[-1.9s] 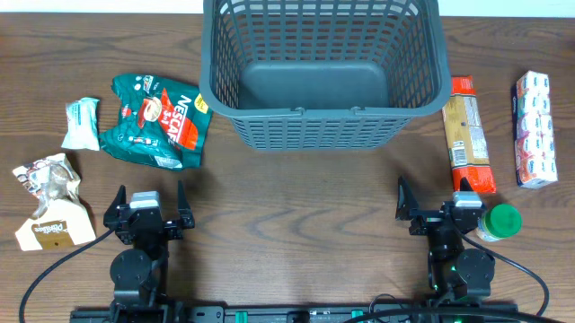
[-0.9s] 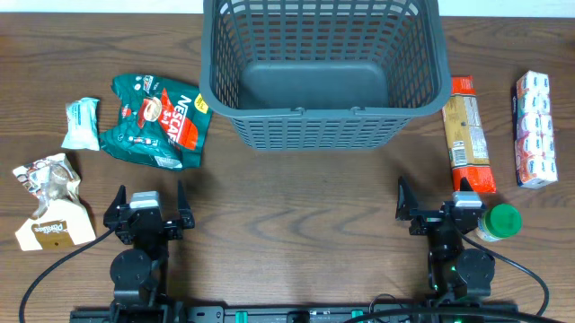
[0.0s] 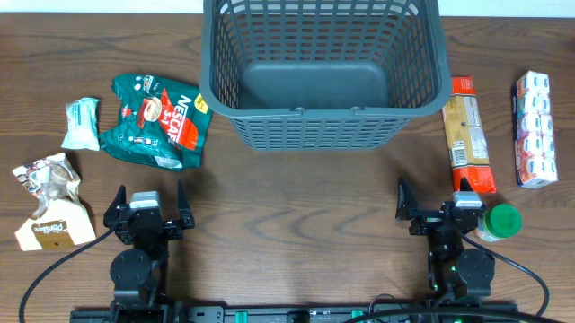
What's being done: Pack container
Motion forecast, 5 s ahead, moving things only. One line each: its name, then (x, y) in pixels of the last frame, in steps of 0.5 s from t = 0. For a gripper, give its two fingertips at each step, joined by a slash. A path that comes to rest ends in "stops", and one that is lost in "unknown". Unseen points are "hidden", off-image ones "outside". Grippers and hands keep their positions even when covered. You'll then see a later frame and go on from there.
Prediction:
white tissue multipack: (535, 129) (535, 129) (535, 129) (535, 129) (535, 129) (535, 129) (535, 129) (535, 129) (535, 129) (535, 129) (529, 108)
robot's right gripper: (409, 179)/(456, 179) (409, 179)/(456, 179) (409, 179)/(456, 179) (409, 178)/(456, 180) (498, 151)/(558, 175) (567, 27)/outside (555, 39)/outside (565, 70)/outside (562, 113)/outside (511, 136)/(537, 148) (517, 138)/(518, 138)

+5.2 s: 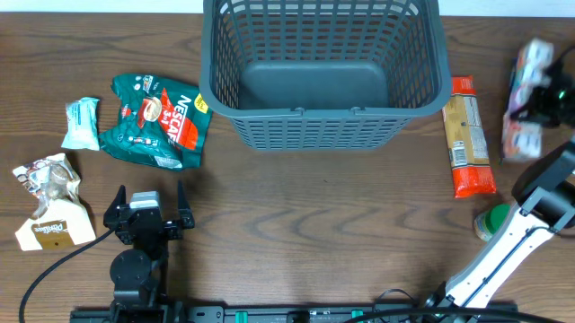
white tissue multipack: (527, 100) (526, 25) (435, 43) (345, 62) (315, 83) (304, 100) stops
robot's right gripper: (526, 115)/(527, 116) outside (373, 50)/(374, 49) (347, 75)/(347, 74) (324, 110)/(338, 75) (355, 72)/(393, 33) (499, 79)/(564, 71) (463, 121)/(508, 118) (440, 151)/(479, 149) (447, 149)/(486, 150) (449, 137)/(489, 138)

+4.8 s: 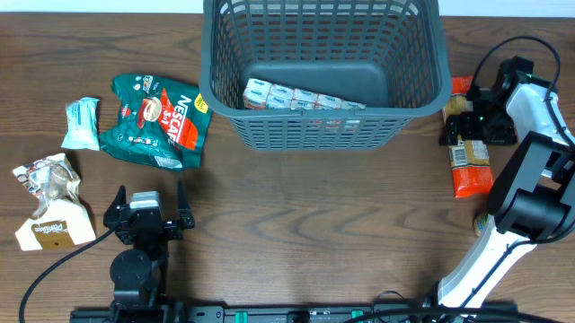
orange spaghetti packet: (468, 136) (468, 136) (467, 134) (503, 84) (494, 40) (378, 29) (336, 53) (322, 86) stops
robot's right gripper: (448, 141)/(488, 142) (447, 139)/(486, 140) (464, 137)/(464, 137) (481, 117)/(481, 117) outside (376, 15)/(376, 15) (343, 61)/(343, 61) (318, 96)/(334, 64) (350, 11)/outside (529, 39)/outside (531, 99)/(558, 148)

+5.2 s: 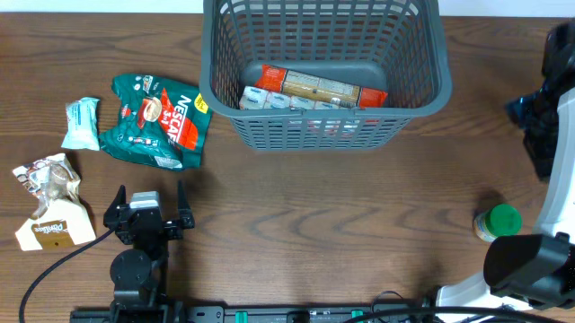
small jar with green lid: (498, 223) (498, 223) (498, 223) (498, 223) (498, 223) (498, 223) (498, 222) (510, 191) (520, 92) (493, 31) (437, 56)
robot's right gripper: (525, 131)/(546, 177) (523, 187)/(534, 232) (497, 194)/(509, 236) (499, 200)/(508, 241) (507, 202)/(513, 242) (498, 204)/(505, 244) (496, 212)/(500, 236) (492, 203)/(499, 228) (560, 50)/outside (421, 6)/(457, 10) (374, 38)/(404, 37)

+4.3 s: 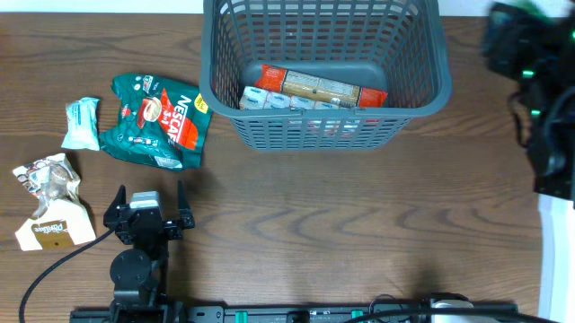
small jar with green lid: (519, 20) (463, 44) (408, 69) (364, 88) stops
robot's left gripper: (126, 186)/(177, 182) (126, 186)/(177, 182) (126, 186)/(177, 182) (126, 186)/(177, 182) (126, 186)/(177, 182) (126, 186)/(177, 182) (126, 186)/(177, 182) (126, 186)/(177, 182) (128, 184)/(179, 179) (115, 106)/(172, 107) (99, 97)/(149, 89)
robot's right gripper: (487, 9)/(522, 22) (388, 18)/(421, 19) (360, 66)/(387, 64) (351, 86)/(376, 84) (343, 90)/(379, 85) (359, 26)/(412, 23) (547, 27)/outside (572, 40)/outside stops

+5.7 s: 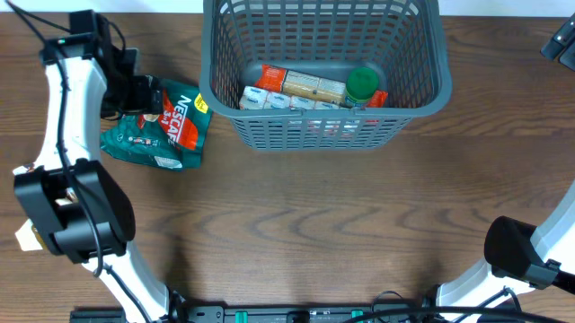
green Nescafe bag: (157, 121) (157, 121) (156, 122) (154, 125) (167, 92) (190, 37) (266, 24) (314, 53) (311, 70) (313, 75) (314, 77)
robot's left gripper: (120, 111)/(163, 110) (137, 116)/(177, 117) (150, 125)/(169, 125) (159, 125)/(162, 125) (130, 74)/(135, 74) (119, 0)/(126, 2) outside (297, 50)/(300, 52) (294, 73)/(298, 75) (276, 27)/(315, 52) (64, 22)/(143, 18)

